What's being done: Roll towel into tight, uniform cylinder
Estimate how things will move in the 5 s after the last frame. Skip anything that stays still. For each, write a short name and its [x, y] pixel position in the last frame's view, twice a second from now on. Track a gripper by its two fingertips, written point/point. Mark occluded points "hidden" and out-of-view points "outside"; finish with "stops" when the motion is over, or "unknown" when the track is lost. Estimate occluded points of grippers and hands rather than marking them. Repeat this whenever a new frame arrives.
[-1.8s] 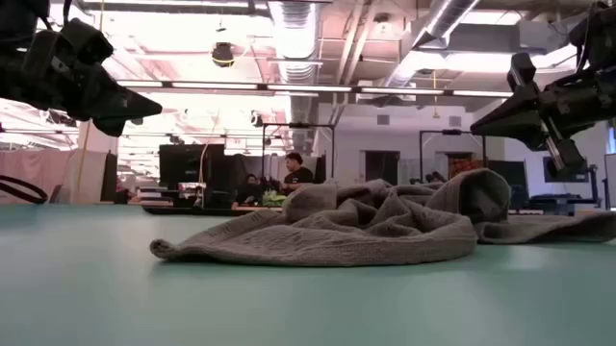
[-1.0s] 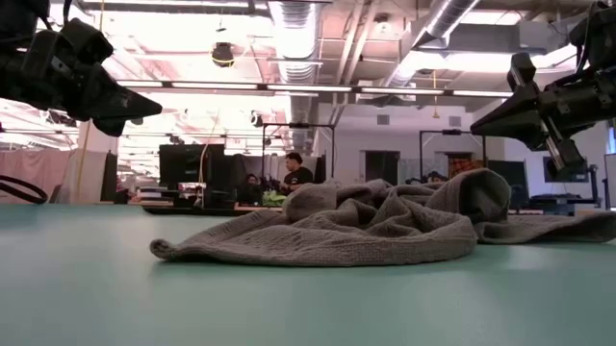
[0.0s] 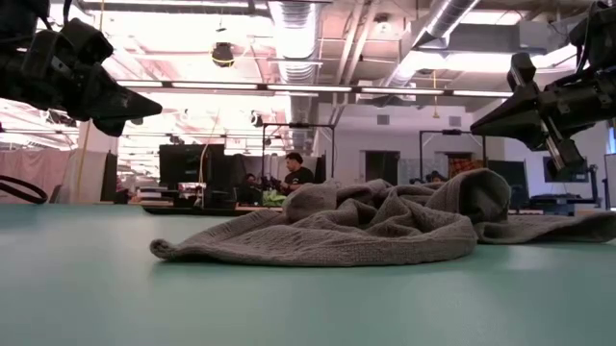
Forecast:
left gripper: [162, 108]/[160, 111] [163, 109]/[161, 111] [165, 110]/[163, 112] [167, 88]/[166, 91] [175, 66]/[173, 70] [210, 78]/[208, 82] [226, 97]/[224, 100] [228, 102]/[226, 105] [231, 97]/[229, 100] stops
right gripper: [471, 127]/[472, 132] [470, 126]/[471, 131] [469, 126]/[470, 131] [468, 115]/[469, 120] [471, 126]/[472, 131] [469, 127]/[471, 133] [477, 34]/[475, 38] [470, 36]/[469, 39] [471, 41]/[474, 79] [510, 94]/[515, 124] [558, 159]/[565, 169]

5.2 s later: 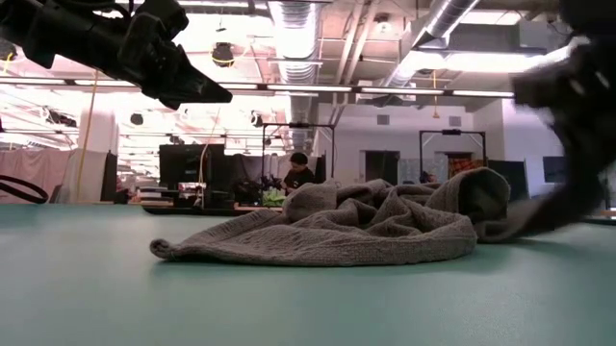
grey towel: [390, 222] [370, 192] [358, 161] [368, 181] [380, 183] [387, 186] [388, 186] [375, 170] [359, 150] [353, 136] [355, 125]
left gripper: [232, 96]/[230, 99] [232, 95]/[230, 99] [231, 94]/[229, 98] [227, 102]/[225, 106] [218, 75]/[212, 80] [189, 160]/[217, 163] [101, 218]/[168, 217] [134, 145]/[184, 144] [200, 41]/[218, 41] [206, 0]/[212, 0] [172, 0]/[178, 0]
right gripper: [577, 185]/[585, 187] [456, 58]/[463, 59] [364, 0]/[370, 0] [385, 0]/[391, 0] [469, 8]/[474, 12] [514, 45]/[519, 49] [523, 51]/[529, 55] [513, 32]/[519, 35] [500, 9]/[506, 10] [511, 0]/[517, 0] [538, 0]/[544, 0]

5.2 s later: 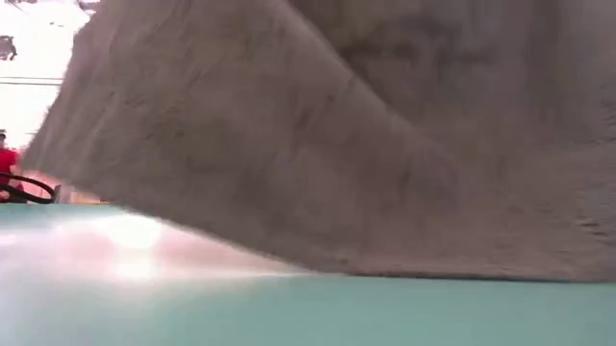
grey towel: [356, 120] [329, 169] [298, 181] [328, 153] [358, 125] [354, 119] [335, 140] [319, 150] [303, 160] [296, 174] [290, 188]
left gripper: [159, 0]/[165, 0] [154, 13]/[160, 13] [127, 78]/[133, 77] [149, 39]/[155, 38] [171, 0]/[177, 0] [173, 0]/[179, 0] [197, 0]/[203, 0] [130, 0]/[136, 0] [63, 0]/[69, 0] [79, 36]/[85, 36] [95, 73]/[101, 71]
right gripper: [549, 0]/[555, 0] [484, 48]/[489, 52] [492, 107]/[499, 109] [491, 53]/[498, 54] [491, 0]/[498, 0] [491, 0]/[498, 0] [446, 0]/[451, 0] [531, 0]/[534, 0] [614, 0]/[614, 0] [596, 68]/[599, 68] [576, 135]/[582, 136]

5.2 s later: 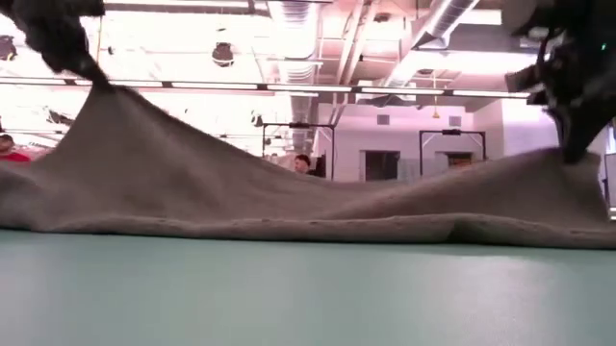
grey towel: [287, 193] [289, 203] [292, 210] [299, 219] [303, 224] stops
left gripper: [102, 87]/[108, 86] [104, 104]/[109, 102] [101, 112]/[107, 110] [95, 106]/[100, 104] [95, 124]/[101, 121] [72, 160]/[94, 160] [52, 159]/[84, 162] [33, 147]/[63, 151] [6, 165]/[33, 164] [4, 188]/[21, 185] [3, 193]/[13, 191]
right gripper: [568, 162]/[576, 163] [559, 179]/[567, 180] [560, 183]/[569, 183] [538, 157]/[548, 159] [495, 138]/[504, 141] [479, 140]/[485, 142] [520, 140]/[539, 137] [542, 153]/[572, 152] [512, 164]/[542, 172] [548, 157]/[586, 162] [599, 182]/[614, 188]

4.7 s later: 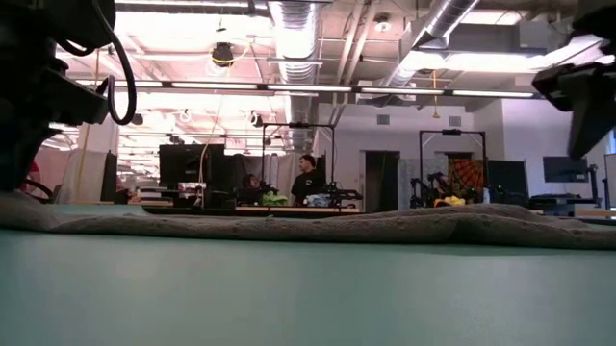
grey towel: [303, 226] [303, 226] [306, 225] [312, 223] [316, 222] [320, 218] [332, 207] [343, 180] [354, 145] [357, 151] [329, 211]
left gripper: [4, 193]/[14, 191] [3, 192]/[12, 190] [58, 152]/[64, 150] [97, 120]/[104, 118] [57, 158]/[66, 156] [18, 190]/[27, 188] [34, 180]/[43, 179] [80, 136]/[87, 135] [148, 67]/[153, 66] [161, 60]/[166, 59] [87, 138]/[93, 137]
right gripper: [573, 159]/[614, 163] [614, 197]/[614, 204] [614, 190]/[614, 194] [614, 162]/[614, 165] [614, 149]/[614, 152] [614, 143]/[614, 146] [614, 127]/[614, 130] [593, 98]/[596, 101] [547, 63]/[553, 65] [542, 74]/[546, 77] [614, 178]/[614, 181]

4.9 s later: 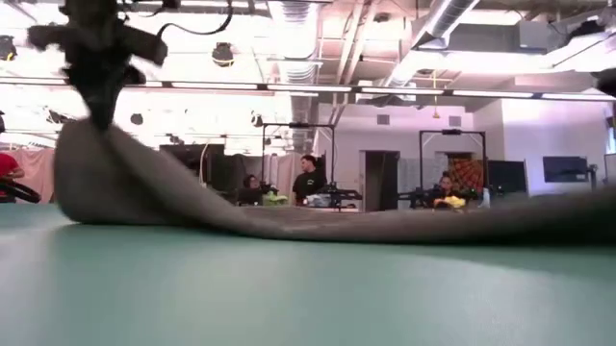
grey towel: [331, 210] [321, 213] [317, 228] [319, 234] [320, 235] [314, 242] [313, 243] [332, 242] [360, 241] [366, 241] [366, 241]
left gripper: [99, 132]/[105, 131] [37, 162]/[44, 161] [6, 167]/[11, 167] [21, 136]/[38, 141] [78, 197]/[96, 198] [37, 223]/[50, 222] [127, 200]/[135, 199] [182, 212]/[194, 210] [248, 176]/[255, 175] [290, 163]/[296, 161] [260, 221]/[267, 218]
right gripper: [614, 178]/[614, 181] outside outside outside [614, 211]/[614, 219] outside [614, 215]/[614, 221] outside outside [540, 154]/[547, 162] [569, 228]/[587, 228]

